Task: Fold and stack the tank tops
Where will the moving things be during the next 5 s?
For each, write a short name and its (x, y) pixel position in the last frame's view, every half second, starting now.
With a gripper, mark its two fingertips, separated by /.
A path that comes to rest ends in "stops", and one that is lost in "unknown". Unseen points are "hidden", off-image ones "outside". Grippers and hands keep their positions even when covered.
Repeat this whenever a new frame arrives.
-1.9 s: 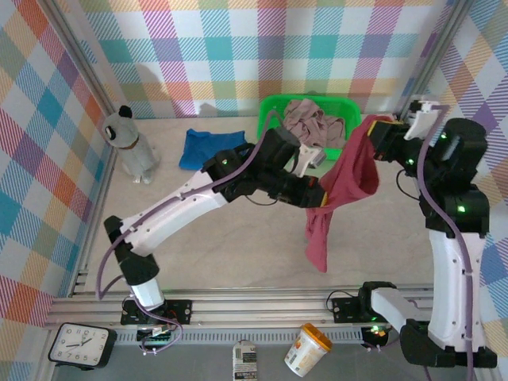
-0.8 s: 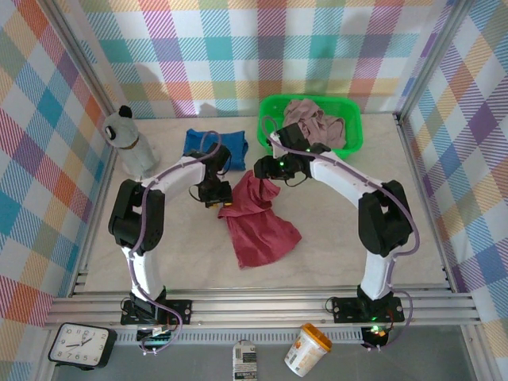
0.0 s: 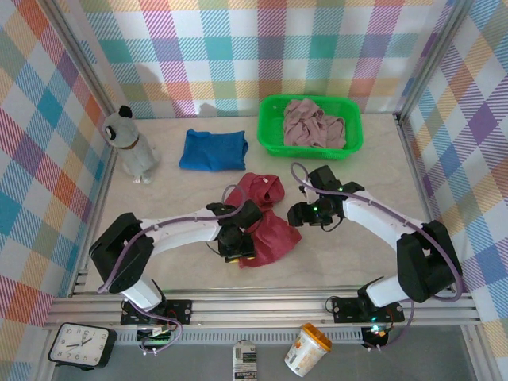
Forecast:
red tank top: (258, 223) (257, 223) (259, 218) (265, 209) (276, 203) (275, 205) (255, 216) (239, 225) (238, 223) (240, 215) (237, 219)
robot's left gripper: (238, 258)/(249, 256) (239, 263)/(240, 263) (245, 240)/(245, 240) (251, 233)/(251, 233) (277, 155)/(277, 155) (206, 224)/(206, 224) (193, 228)/(194, 228) (187, 229)/(187, 229) (181, 222)/(181, 222) (176, 220)/(177, 220) (176, 229)/(176, 229)
robot's right gripper: (292, 221)/(308, 221) (294, 227)/(308, 228) (283, 235)/(296, 235) (288, 226)/(289, 226) (323, 163)/(324, 163) (273, 236)/(274, 235) (262, 242)/(270, 236) (257, 254)/(265, 247) (257, 259)/(259, 257) (297, 219)/(297, 219) (278, 243)/(278, 243)

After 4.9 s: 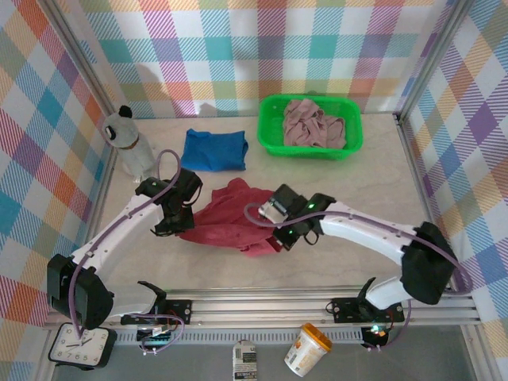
red tank top: (237, 219) (237, 221) (237, 222) (238, 222) (238, 222) (238, 222) (237, 215) (233, 182) (228, 150) (176, 126) (199, 170)
robot's left gripper: (176, 229)/(176, 229) (177, 232)/(177, 232) (172, 240)/(172, 240) (172, 239)/(173, 239) (173, 239)/(173, 239) (173, 238)/(173, 238) (175, 219)/(175, 219) (161, 138)/(161, 138) (143, 110)/(143, 110) (82, 95)/(82, 95) (163, 164)/(163, 164)
robot's right gripper: (281, 235)/(281, 235) (255, 235)/(255, 235) (252, 239)/(258, 231) (287, 247)/(297, 244) (277, 250)/(286, 247) (273, 254)/(281, 248) (283, 239)/(284, 238) (312, 125)/(313, 125) (319, 79)/(320, 78) (262, 63)/(262, 62) (273, 129)/(274, 129)

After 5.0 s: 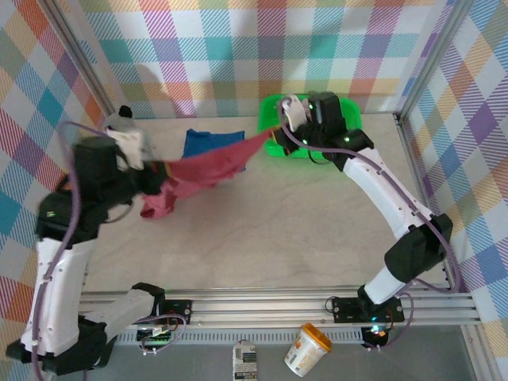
red tank top: (199, 170) (254, 210) (217, 187) (179, 163) (159, 152) (208, 191) (248, 208) (268, 216) (273, 218) stops
robot's left gripper: (166, 166)/(166, 166) (261, 251)/(261, 251) (299, 258)/(299, 258) (136, 145)/(136, 145) (100, 130)/(100, 130) (185, 230)/(185, 230) (268, 261)/(268, 261) (322, 278)/(322, 278) (330, 281)/(338, 289) (275, 225)/(288, 232) (204, 226)/(220, 227)
robot's right gripper: (275, 131)/(275, 131) (329, 170)/(329, 170) (333, 158)/(334, 158) (261, 97)/(262, 97) (221, 89)/(221, 89) (279, 152)/(279, 152) (309, 157)/(309, 157) (321, 163)/(322, 163) (331, 168)/(337, 166) (325, 169)/(338, 169) (288, 217)/(300, 219)

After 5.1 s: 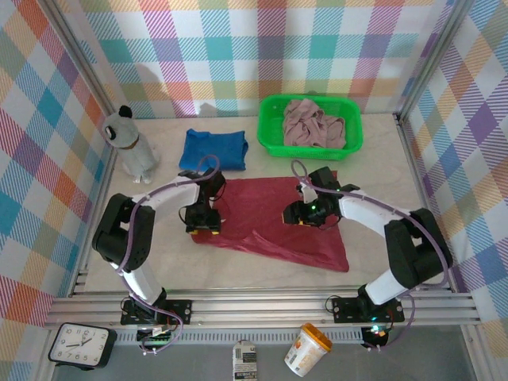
red tank top: (276, 219) (272, 220) (270, 221) (270, 221) (270, 221) (270, 221) (270, 221) (270, 221) (264, 223) (256, 225) (250, 228)
robot's left gripper: (198, 232)/(213, 232) (181, 244)/(194, 241) (175, 236)/(191, 231) (185, 236)/(193, 233) (189, 235)/(190, 235) (186, 232)/(198, 230) (188, 232)/(193, 231) (190, 231)/(190, 231) (186, 250)/(186, 250) (178, 251)/(178, 250) (159, 245)/(163, 244)
robot's right gripper: (285, 220)/(297, 222) (279, 229)/(291, 230) (280, 226)/(293, 223) (284, 231)/(296, 223) (285, 236)/(297, 227) (286, 237)/(298, 228) (286, 244)/(297, 234) (287, 246)/(298, 236) (287, 252)/(297, 241) (294, 253)/(303, 241) (296, 266)/(301, 251)

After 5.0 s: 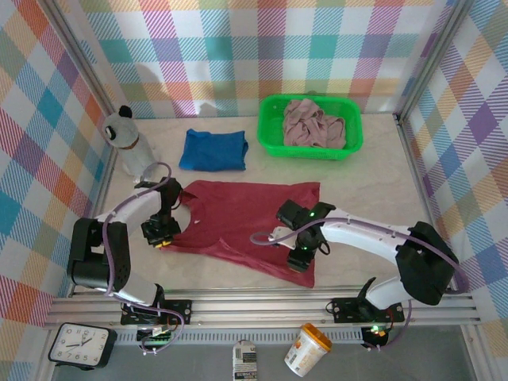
red tank top: (250, 228) (250, 228) (250, 228) (250, 228) (250, 227) (249, 224) (248, 222) (247, 220) stops
robot's left gripper: (159, 245)/(163, 244) (185, 243)/(198, 238) (212, 242)/(226, 238) (218, 242)/(229, 239) (221, 243)/(221, 243) (215, 239)/(215, 239) (211, 238)/(211, 238) (211, 233)/(211, 233) (210, 229)/(211, 229) (204, 229)/(215, 227) (210, 251)/(224, 249)
robot's right gripper: (296, 266)/(301, 251) (305, 294)/(304, 278) (305, 283)/(305, 278) (307, 278)/(307, 276) (309, 274)/(309, 272) (313, 264)/(313, 262) (307, 250)/(307, 247) (304, 243)/(305, 240) (303, 237)/(304, 233) (304, 234)/(306, 224) (292, 243)/(305, 231)

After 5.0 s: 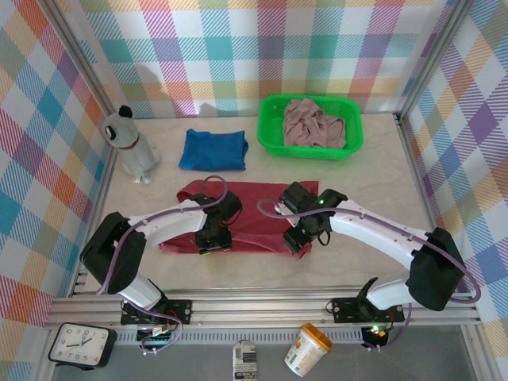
red tank top: (246, 218) (246, 218) (246, 218) (246, 218) (246, 218) (246, 219) (246, 219) (247, 221) (252, 229) stops
robot's left gripper: (210, 251)/(224, 249) (208, 251)/(222, 250) (205, 254)/(218, 253) (205, 254)/(218, 253) (202, 254)/(215, 253) (202, 254)/(215, 254) (214, 235)/(227, 233) (218, 232)/(229, 231) (225, 247)/(237, 246) (228, 205)/(241, 204) (226, 191)/(239, 191)
robot's right gripper: (292, 243)/(305, 231) (295, 255)/(310, 251) (292, 258)/(303, 255) (297, 258)/(301, 257) (315, 253)/(315, 253) (311, 258)/(319, 256) (291, 235)/(301, 233) (291, 242)/(301, 240) (302, 253)/(314, 252) (311, 206)/(332, 206) (312, 198)/(326, 200)

